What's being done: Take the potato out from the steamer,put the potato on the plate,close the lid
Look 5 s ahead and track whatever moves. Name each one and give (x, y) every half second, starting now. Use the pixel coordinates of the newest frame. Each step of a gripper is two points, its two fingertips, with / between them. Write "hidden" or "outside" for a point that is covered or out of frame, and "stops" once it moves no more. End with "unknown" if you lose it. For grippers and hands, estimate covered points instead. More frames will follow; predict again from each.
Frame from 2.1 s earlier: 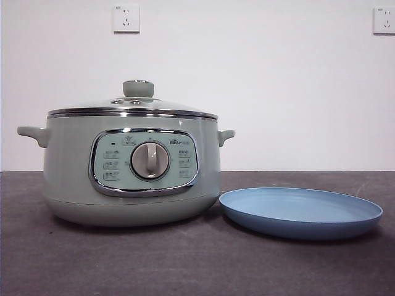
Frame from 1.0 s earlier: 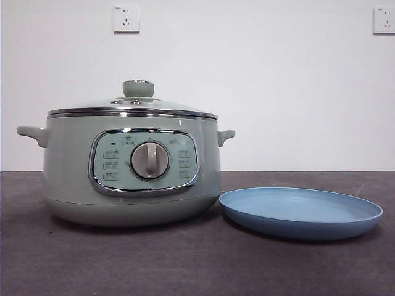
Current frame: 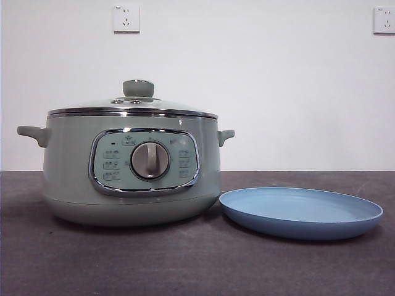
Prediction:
glass lid with green knob: (133, 103) (133, 103) (133, 103) (133, 103) (133, 103) (133, 103) (132, 93) (133, 6) hidden hidden hidden
left gripper: outside outside outside (114, 64)/(156, 51) (117, 95)/(159, 86) (125, 97)/(155, 95) (125, 83)/(153, 86) outside outside outside outside

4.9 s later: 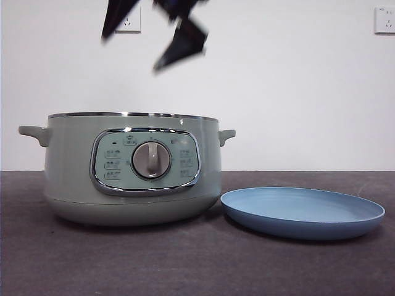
brown potato: hidden hidden hidden (157, 76) hidden (311, 91) (297, 145) (295, 199) (301, 197) stops
right gripper: (104, 41)/(155, 70) (117, 112)/(165, 123) (126, 142)/(155, 147) (142, 67)/(169, 68) outside (292, 81)/(323, 77) (278, 135)/(310, 133) (274, 168)/(310, 171) (272, 106)/(326, 118) (301, 6)/(357, 11) outside

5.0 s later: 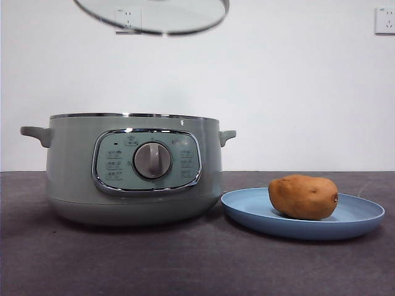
glass lid with green knob: (151, 7) (147, 22) (133, 57) (130, 82) (130, 80) (130, 91) (130, 100) (138, 104) stops
left gripper: outside outside (125, 41)/(153, 43) (123, 68)/(151, 68) (122, 67)/(150, 65) (124, 78)/(151, 77) (124, 89)/(152, 89) (132, 97)/(159, 96) (131, 97)/(158, 96) (122, 97)/(164, 91) outside

